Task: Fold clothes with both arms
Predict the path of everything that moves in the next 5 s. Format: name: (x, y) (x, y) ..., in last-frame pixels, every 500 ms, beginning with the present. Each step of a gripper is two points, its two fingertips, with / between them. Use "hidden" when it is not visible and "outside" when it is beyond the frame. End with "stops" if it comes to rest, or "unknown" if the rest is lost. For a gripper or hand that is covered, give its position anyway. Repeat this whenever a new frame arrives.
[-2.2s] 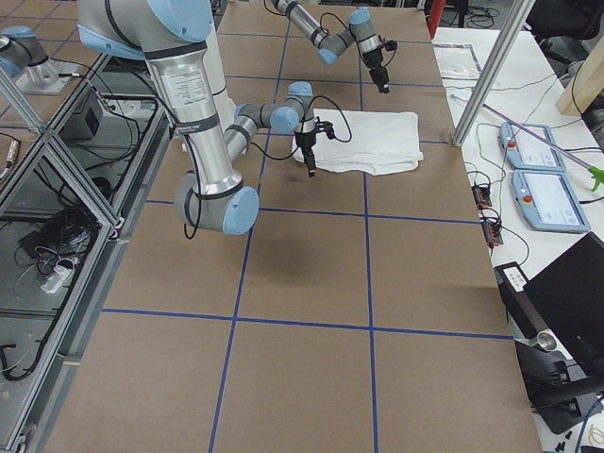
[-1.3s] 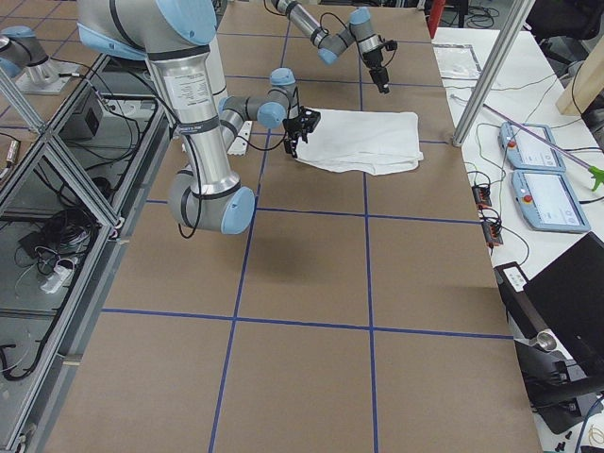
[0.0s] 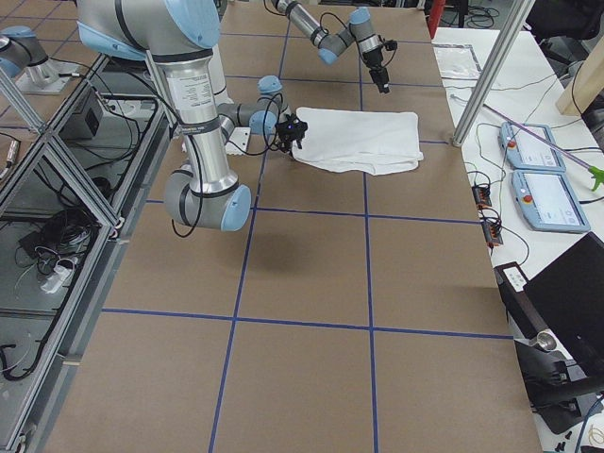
white cloth garment: (359, 141) (359, 141) (357, 141) (348, 143) (342, 144) (338, 145) (335, 146) (332, 146) (329, 145) (326, 145) (324, 144)
robot's left gripper: (382, 94)/(387, 94) (382, 94)/(386, 94) (382, 92)/(386, 92) (376, 87)/(380, 87) (349, 85)/(354, 84) (303, 96)/(309, 97) (279, 107)/(285, 110) (274, 111)/(280, 115) (275, 116)/(277, 116) (275, 113)/(275, 113) (271, 99)/(271, 99)
robot's right gripper: (301, 148)/(291, 156) (299, 149)/(298, 150) (299, 144)/(299, 144) (290, 141)/(289, 142) (275, 140)/(274, 140) (271, 142)/(270, 142) (270, 142)/(270, 142) (270, 141)/(270, 142) (270, 141)/(270, 141) (270, 140)/(270, 140) (261, 135)/(261, 136)

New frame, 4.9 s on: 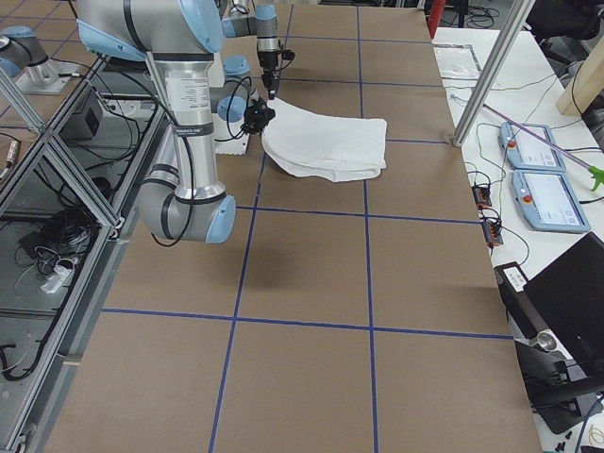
white cloth garment: (324, 144) (327, 145) (330, 146) (333, 146) (335, 145) (338, 144) stops
robot's left gripper: (272, 101)/(272, 101) (266, 91)/(266, 91) (284, 83)/(284, 83) (332, 92)/(332, 92) (358, 102)/(358, 103) (380, 95)/(385, 96) (386, 72)/(389, 74) (389, 32)/(387, 36) outside outside outside
robot's right gripper: (263, 136)/(262, 136) (257, 130)/(257, 130) (283, 125)/(282, 126) (328, 133)/(328, 133) (358, 147)/(356, 148) (396, 162)/(390, 175) (412, 185)/(407, 206) (419, 225)/(420, 251) (411, 256)/(420, 286) (411, 275)/(422, 304) (407, 272)/(421, 300)

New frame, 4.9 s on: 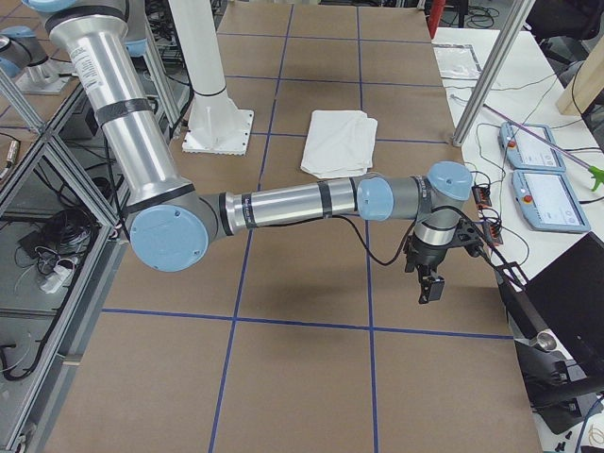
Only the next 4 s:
robot's right gripper: (409, 273)/(422, 302) (387, 273)/(396, 304) (376, 274)/(383, 305) (366, 279)/(371, 310) (359, 277)/(363, 309) (359, 276)/(363, 308) (361, 273)/(365, 305) (364, 272)/(370, 304) (366, 273)/(372, 305)

